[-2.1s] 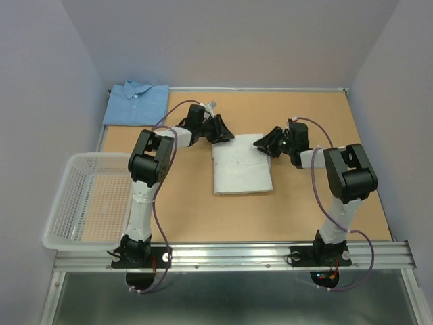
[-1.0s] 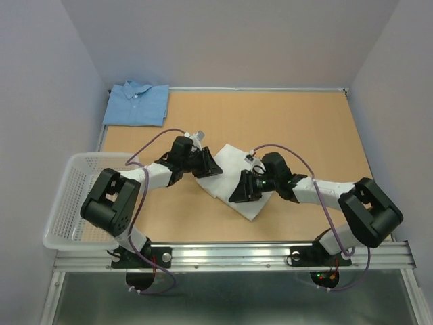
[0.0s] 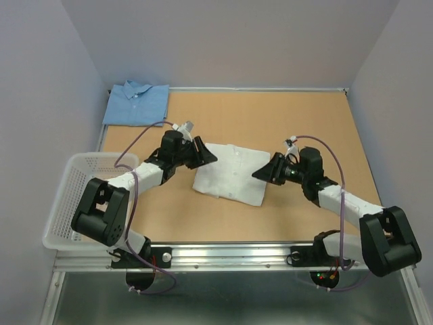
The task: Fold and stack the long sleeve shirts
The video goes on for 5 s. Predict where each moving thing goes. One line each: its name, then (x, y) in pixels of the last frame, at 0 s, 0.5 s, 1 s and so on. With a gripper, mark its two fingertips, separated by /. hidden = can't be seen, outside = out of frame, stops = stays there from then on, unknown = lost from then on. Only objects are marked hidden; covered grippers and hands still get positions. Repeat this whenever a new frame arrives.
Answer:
robot's left gripper: (209, 161)/(217, 159) (220, 145)/(227, 142) (210, 146)/(219, 142) (222, 159)/(238, 162) (217, 172)/(232, 175) (217, 172)/(231, 175) (232, 175)/(245, 188) (240, 189)/(249, 205) (238, 189)/(244, 198) (245, 190)/(245, 190) (245, 193)/(245, 193)
robot's right gripper: (251, 175)/(255, 177) (247, 150)/(251, 154) (261, 149)/(265, 153) (265, 175)/(274, 184) (258, 186)/(267, 195) (259, 192)/(260, 194) (260, 191)/(260, 191) (257, 183)/(257, 183) (257, 185)/(257, 185) (256, 184)/(257, 184) (258, 171)/(267, 185)

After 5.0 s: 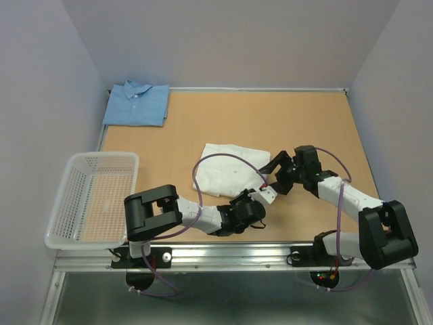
white long sleeve shirt: (232, 172) (232, 172) (233, 173) (235, 174) (236, 175) (245, 164) (286, 137) (331, 143) (296, 163) (289, 167) (289, 167)
robot's left gripper: (245, 193)/(245, 193) (245, 192)/(245, 192) (245, 193)/(245, 193) (247, 192)/(247, 192) (251, 193)/(251, 193) (236, 165)/(254, 174) (202, 144)/(220, 147) (197, 146)/(215, 148) (196, 155)/(213, 156) (192, 159)/(209, 159) (190, 159)/(207, 159)
robot's right gripper: (257, 172)/(266, 186) (259, 171)/(269, 185) (252, 169)/(257, 180) (251, 170)/(255, 178) (253, 172)/(253, 172) (261, 160)/(261, 160) (295, 124)/(295, 124) (342, 120)/(342, 120) (279, 156)/(279, 156) (260, 168)/(271, 159) (215, 165)/(233, 158)

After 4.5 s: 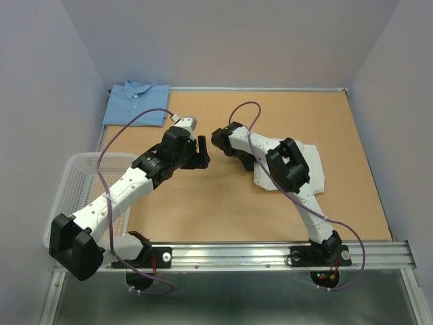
white long sleeve shirt: (289, 167) (289, 167) (288, 167) (287, 167) (280, 167) (260, 169) (258, 169) (257, 170) (255, 169) (252, 167) (250, 166)
robot's left gripper: (192, 159)/(209, 159) (190, 159)/(207, 159) (223, 152)/(238, 151) (252, 164)/(265, 163) (249, 169)/(249, 169) (226, 168)/(229, 169) (239, 153)/(247, 153) (234, 183)/(238, 183) (224, 165)/(235, 165) (203, 158)/(222, 156) (198, 174)/(216, 170)
robot's right gripper: (260, 168)/(271, 159) (215, 165)/(233, 158) (299, 129)/(319, 137) (298, 152)/(319, 162) (295, 152)/(316, 162) (272, 160)/(286, 168) (263, 161)/(269, 169) (275, 173)/(279, 183) (281, 169)/(289, 180) (282, 176)/(292, 189) (273, 177)/(280, 183)

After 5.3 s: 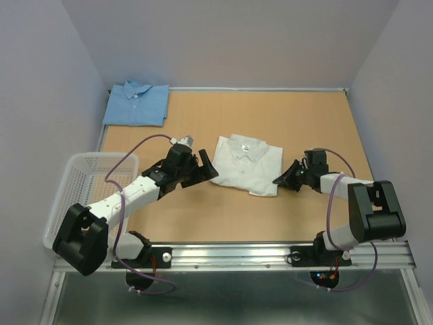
white long sleeve shirt: (248, 165) (245, 162) (244, 161) (242, 161) (239, 163) (239, 164) (238, 161) (231, 141) (215, 119) (185, 102) (160, 86)
robot's left gripper: (200, 180)/(217, 174) (215, 184)/(230, 174) (231, 192)/(242, 178) (234, 189)/(241, 173) (234, 182)/(237, 166) (232, 175)/(232, 175) (229, 168)/(229, 167) (228, 138)/(229, 138) (203, 112)/(204, 112) (174, 97)/(175, 97) (153, 85)/(154, 84)
robot's right gripper: (273, 182)/(273, 182) (268, 177)/(268, 177) (266, 173)/(266, 173) (264, 172)/(264, 172) (261, 175)/(261, 175) (259, 177)/(259, 177) (258, 169)/(264, 182) (264, 164)/(275, 172) (269, 160)/(284, 167) (271, 161)/(286, 167) (272, 161)/(288, 166)

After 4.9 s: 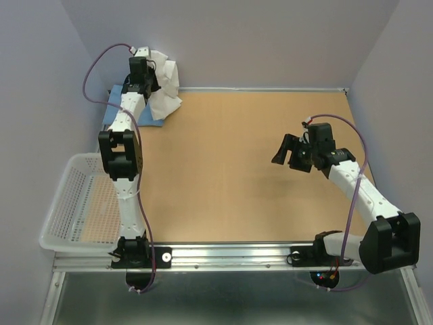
white long sleeve shirt: (162, 85) (153, 88) (147, 94) (145, 101) (145, 104) (149, 104) (154, 104) (154, 109) (152, 110) (152, 111) (151, 114)
robot's left gripper: (154, 84)/(156, 84) (144, 91)/(145, 90) (134, 86)/(135, 85) (139, 102)/(139, 100) (146, 116)/(152, 104) (150, 117)/(155, 109) (163, 121)/(166, 111) (160, 132)/(168, 116) (113, 117)/(125, 101) (123, 131)/(132, 120) (122, 141)/(129, 133)

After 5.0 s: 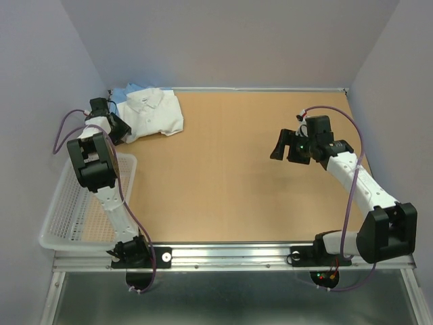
white long sleeve shirt: (151, 114) (151, 114) (151, 114) (151, 114) (151, 114) (151, 114) (150, 114) (150, 114) (150, 114) (150, 112) (142, 111)
robot's left gripper: (123, 141)/(130, 134) (112, 122)/(122, 110) (117, 114)/(125, 107) (123, 114)/(129, 110) (126, 112)/(126, 112) (121, 108)/(121, 108) (115, 122)/(125, 113) (118, 120)/(125, 114) (124, 120)/(124, 119) (123, 116)/(123, 116) (114, 102)/(114, 102)

